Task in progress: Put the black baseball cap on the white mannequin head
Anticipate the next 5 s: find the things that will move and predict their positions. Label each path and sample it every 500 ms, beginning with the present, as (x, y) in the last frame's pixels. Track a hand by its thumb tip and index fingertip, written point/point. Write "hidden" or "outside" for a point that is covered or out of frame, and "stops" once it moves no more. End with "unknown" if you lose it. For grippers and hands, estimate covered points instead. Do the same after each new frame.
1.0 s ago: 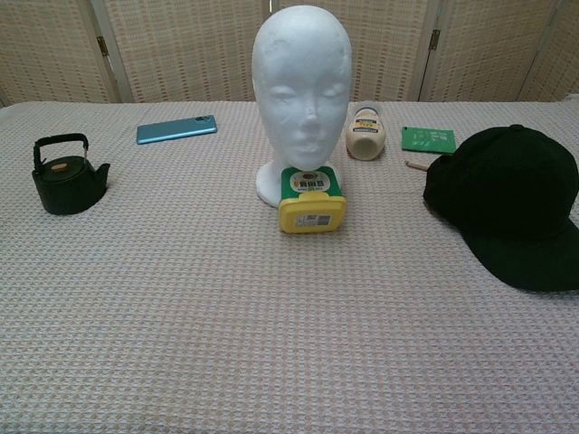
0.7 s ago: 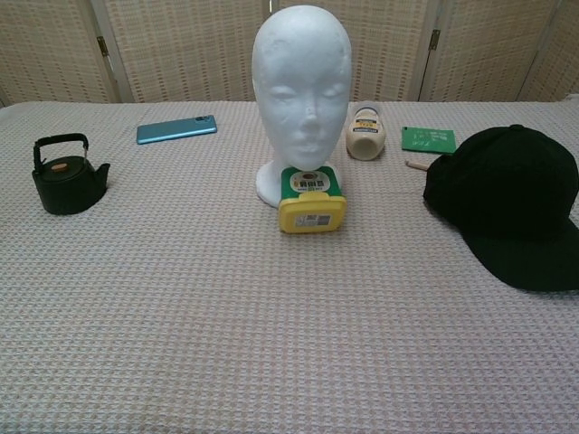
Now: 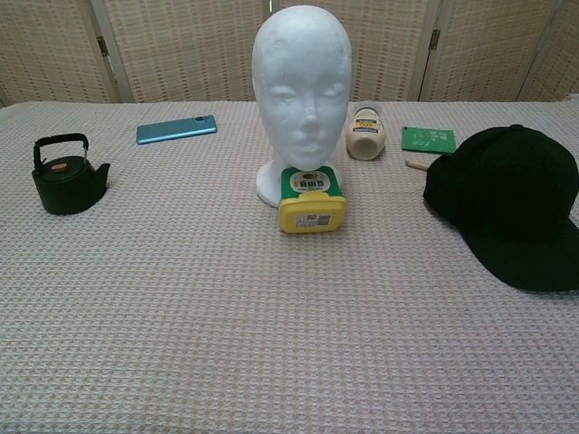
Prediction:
black baseball cap: (509, 206) (509, 206) (509, 206) (509, 206) (508, 205) (500, 198) (501, 170) (503, 124) (488, 45) (410, 0) (319, 0)
right robot hand: outside outside (577, 306)/(555, 248) (571, 301)/(541, 242) (559, 285)/(533, 232) (543, 263)/(523, 218) (538, 217)/(529, 180) (539, 147)/(538, 107) (543, 50)/(538, 7) outside outside

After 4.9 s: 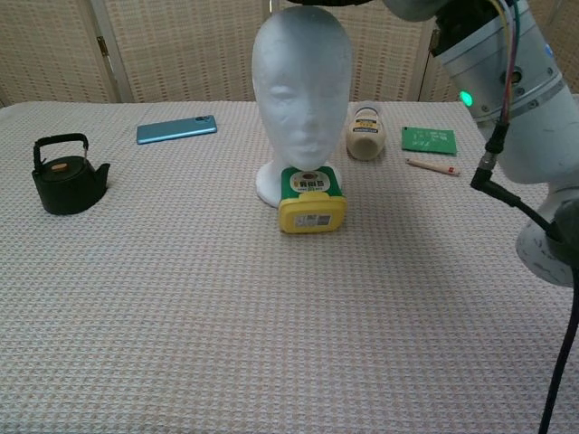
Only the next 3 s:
black baseball cap: (330, 0) (276, 0) (276, 9) (291, 34) (306, 56) stops
right robot hand: outside (271, 14)/(235, 0) (267, 41)/(223, 0) (276, 77)/(235, 36) (294, 110)/(232, 54) (404, 142)/(344, 17) outside

